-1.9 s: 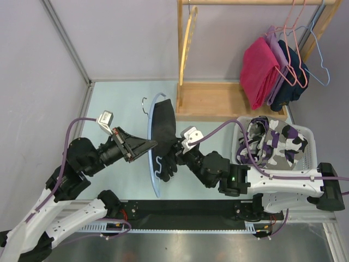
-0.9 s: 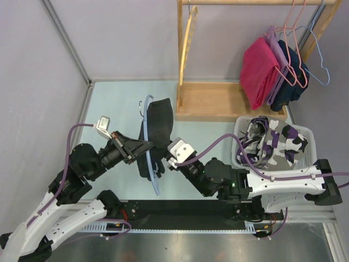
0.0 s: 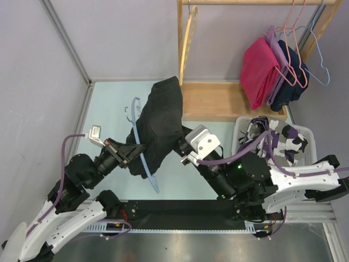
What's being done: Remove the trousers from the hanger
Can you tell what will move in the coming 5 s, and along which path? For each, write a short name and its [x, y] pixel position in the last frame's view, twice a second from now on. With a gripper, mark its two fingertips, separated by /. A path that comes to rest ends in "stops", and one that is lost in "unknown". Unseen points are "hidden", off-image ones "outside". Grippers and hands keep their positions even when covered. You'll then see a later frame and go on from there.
black trousers: [158, 128] [219, 103] [250, 110] [255, 112] [265, 116] [261, 127] stops
light blue plastic hanger: [142, 145] [130, 159] [132, 159] [134, 159] [135, 158] [139, 156] [142, 152] [143, 151] [141, 148] [142, 149] [146, 150]
pink garment: [259, 72] [259, 72] [259, 72] [258, 69] [252, 64] [253, 67] [257, 70] stops
lilac garment: [275, 65] [275, 65] [275, 65] [275, 63] [271, 55] [271, 60] [275, 65] stops
navy garment: [290, 76] [290, 76] [290, 76] [289, 75] [287, 70] [288, 73] [292, 76] stops
robot's left gripper: [146, 145]/[146, 145] [143, 159]/[143, 159] [144, 158]/[144, 158] [146, 158]/[146, 158] [147, 159]/[147, 159] [153, 158]/[153, 158] [155, 156]/[155, 156] [156, 156]/[156, 156] [153, 154]/[153, 154] [154, 152]/[154, 152] [159, 151]/[159, 151]
robot's right gripper: [174, 122]/[175, 121] [233, 81]/[234, 81] [269, 83]/[269, 83] [277, 87]/[278, 87] [295, 111]/[295, 111] [288, 147]/[289, 148] [292, 148]/[297, 165] [287, 141]/[296, 159] [273, 132]/[286, 145] [258, 129]/[270, 138] [212, 138]/[227, 141]

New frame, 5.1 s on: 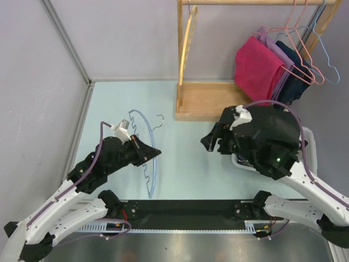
light blue plastic hanger: [147, 151] [146, 149] [145, 146] [144, 143] [143, 145] [170, 153] [196, 142] [205, 105] [214, 69] [210, 54] [207, 44]
robot's left gripper: [159, 151]/[159, 151] [159, 148]/[159, 148] [158, 144]/[158, 144] [157, 142]/[157, 142] [153, 147]/[158, 142] [150, 153]/[157, 148] [144, 151]/[152, 147] [143, 151]/[152, 147] [141, 153]/[152, 151] [138, 153]/[150, 152] [138, 154]/[149, 153]
robot's right gripper: [203, 140]/[219, 141] [173, 156]/[188, 150] [151, 171]/[159, 165] [149, 170]/[151, 169] [152, 171]/[154, 170] [168, 167]/[169, 167] [195, 157]/[196, 157] [218, 115]/[219, 116] [207, 82]/[209, 82] [202, 63]/[204, 63] [199, 56]/[200, 56]

